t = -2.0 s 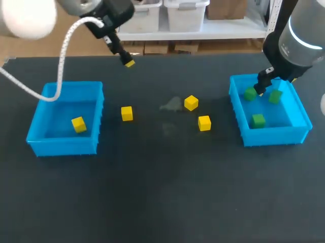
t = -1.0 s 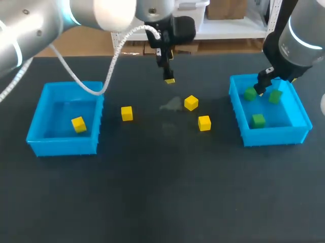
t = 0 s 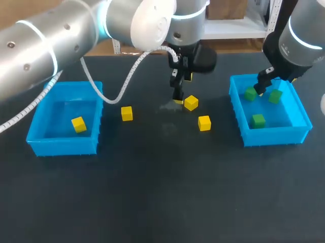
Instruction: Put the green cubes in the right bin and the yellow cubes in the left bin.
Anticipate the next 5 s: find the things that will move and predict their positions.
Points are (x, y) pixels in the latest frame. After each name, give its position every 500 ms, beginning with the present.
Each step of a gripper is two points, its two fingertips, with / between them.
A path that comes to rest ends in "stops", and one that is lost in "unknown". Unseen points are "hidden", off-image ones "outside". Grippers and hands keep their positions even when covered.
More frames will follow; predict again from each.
yellow cube: (191, 103) (191, 103) (191, 103) (191, 103) (191, 103) (191, 106) (187, 94) (172, 79) (138, 66) (104, 75) (84, 97)
robot's left gripper: (188, 81)/(180, 102) (187, 92)/(182, 113) (188, 90)/(184, 110) (191, 92)/(188, 111) (191, 96)/(188, 115) (191, 102)/(189, 116) (188, 99)/(188, 107) (169, 74)/(171, 80) (133, 62)/(137, 69) (88, 71)/(94, 77) (55, 93)/(62, 99)

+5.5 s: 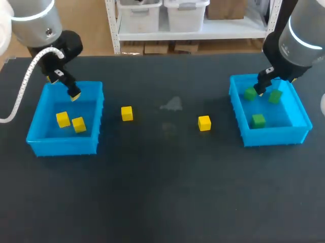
robot's left gripper: (54, 81)/(73, 97) (94, 63)/(108, 83) (133, 55)/(139, 78) (161, 67)/(162, 88) (182, 85)/(181, 105) (190, 93)/(189, 112) (193, 102)/(190, 121) (197, 110)/(194, 129) (201, 113)/(200, 130) (201, 113)/(199, 130) (196, 118)/(196, 122)

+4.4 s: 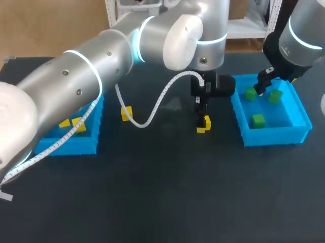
yellow cube: (204, 123) (205, 118) (207, 117) (208, 117) (208, 116) (208, 116) (203, 108) (178, 82) (143, 66) (102, 78) (73, 111)
robot's left gripper: (202, 113)/(200, 131) (196, 117)/(196, 123) (198, 117)/(198, 121) (202, 108)/(200, 126) (204, 109)/(201, 126) (208, 109)/(206, 123) (202, 108)/(202, 116) (176, 81)/(180, 89) (141, 65)/(147, 71) (93, 75)/(102, 82) (50, 98)/(61, 105)

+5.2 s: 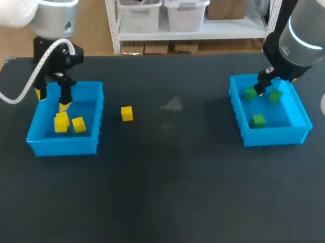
yellow cube: (127, 113) (127, 113) (127, 113) (127, 113) (127, 113) (127, 113) (127, 113) (127, 109) (118, 92) (87, 84) (79, 100)
robot's left gripper: (43, 99)/(60, 109) (63, 83)/(83, 99) (96, 87)/(109, 105) (105, 86)/(114, 105) (121, 90)/(126, 108) (122, 99)/(125, 118) (124, 103)/(127, 123) (127, 110)/(128, 117) (118, 90)/(122, 97) (83, 75)/(90, 81) (65, 87)/(80, 96)

